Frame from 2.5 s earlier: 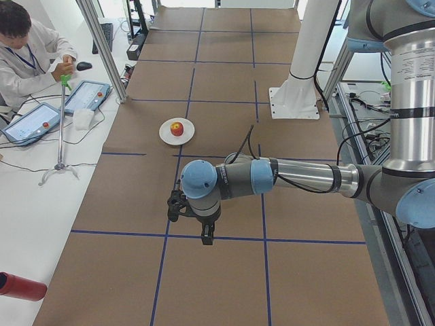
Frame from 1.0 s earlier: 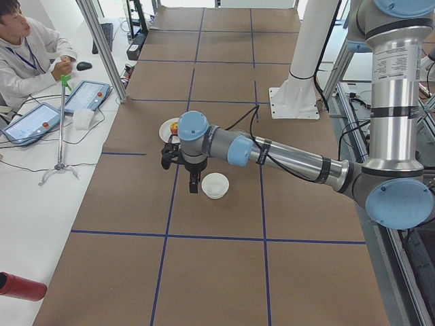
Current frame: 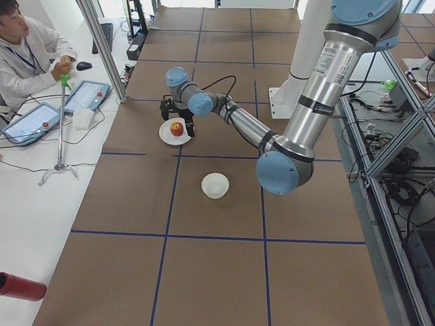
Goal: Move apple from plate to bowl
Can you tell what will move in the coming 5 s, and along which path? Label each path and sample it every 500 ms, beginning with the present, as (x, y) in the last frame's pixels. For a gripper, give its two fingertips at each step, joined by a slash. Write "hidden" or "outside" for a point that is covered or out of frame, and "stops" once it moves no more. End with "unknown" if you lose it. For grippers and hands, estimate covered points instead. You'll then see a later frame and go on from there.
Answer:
red and yellow apple: (177, 129) (177, 129) (177, 129) (177, 129) (177, 129) (177, 129) (183, 133) (194, 141) (204, 150) (212, 173) (214, 181)
robot's left gripper: (191, 136)/(189, 121) (179, 134)/(176, 121) (177, 133)/(173, 120) (180, 133)/(176, 120) (183, 136)/(179, 124) (180, 137)/(177, 126) (176, 135)/(173, 126) (186, 136)/(184, 125) (209, 165)/(208, 153) (217, 186)/(216, 173) (214, 190)/(213, 177)

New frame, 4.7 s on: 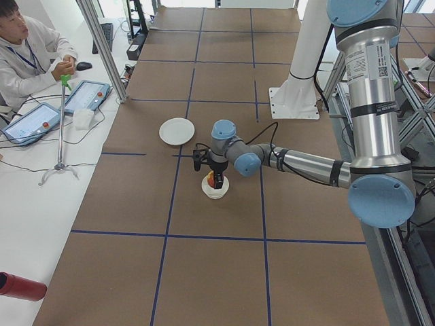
robot's left gripper: (215, 189)/(214, 176) (215, 190)/(214, 178) (217, 192)/(216, 180) (217, 191)/(216, 179) (218, 189)/(216, 173) (222, 185)/(223, 167) (218, 217)/(220, 194) (210, 239)/(210, 212) (211, 243)/(210, 215) (215, 246)/(213, 219) (217, 249)/(216, 222)

